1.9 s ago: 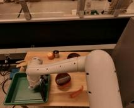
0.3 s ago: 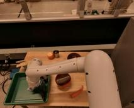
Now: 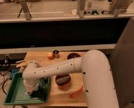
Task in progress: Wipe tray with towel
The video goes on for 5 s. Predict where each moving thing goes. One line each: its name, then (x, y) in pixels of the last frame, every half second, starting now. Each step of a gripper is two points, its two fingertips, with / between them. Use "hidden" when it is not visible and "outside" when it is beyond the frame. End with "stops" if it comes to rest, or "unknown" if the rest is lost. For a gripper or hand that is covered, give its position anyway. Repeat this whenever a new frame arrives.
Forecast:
light grey towel: (32, 91) (28, 94) (25, 94) (22, 93) (18, 89) (18, 84) (22, 81) (26, 82) (31, 84) (33, 89) (31, 96)
robot's right gripper: (29, 91)/(28, 91) (25, 96)/(24, 95) (23, 96)/(22, 96) (18, 96)/(17, 96) (15, 91)/(14, 91) (15, 85)/(14, 85) (19, 82)/(19, 82) (23, 82)/(22, 82) (31, 84)/(30, 84) (30, 88)/(29, 88) (28, 98)/(27, 97)

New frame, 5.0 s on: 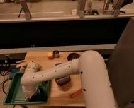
light grey towel: (31, 96) (28, 96) (20, 94) (19, 91) (20, 85) (22, 82) (29, 81) (32, 85) (30, 91) (28, 97) (20, 98)
robot's right gripper: (28, 98)/(27, 97) (25, 98)/(24, 97) (17, 97)/(16, 96) (15, 93)/(14, 93) (18, 85)/(17, 85) (18, 83)/(17, 83) (26, 82)/(25, 82) (33, 84)/(32, 83) (30, 90)/(29, 90) (25, 101)/(24, 101) (18, 100)/(17, 100)

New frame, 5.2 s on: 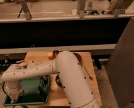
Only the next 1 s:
light grey towel: (17, 98) (16, 91) (19, 84)
robot's right gripper: (13, 100)/(12, 100) (11, 95)/(10, 95) (17, 85)/(16, 85)

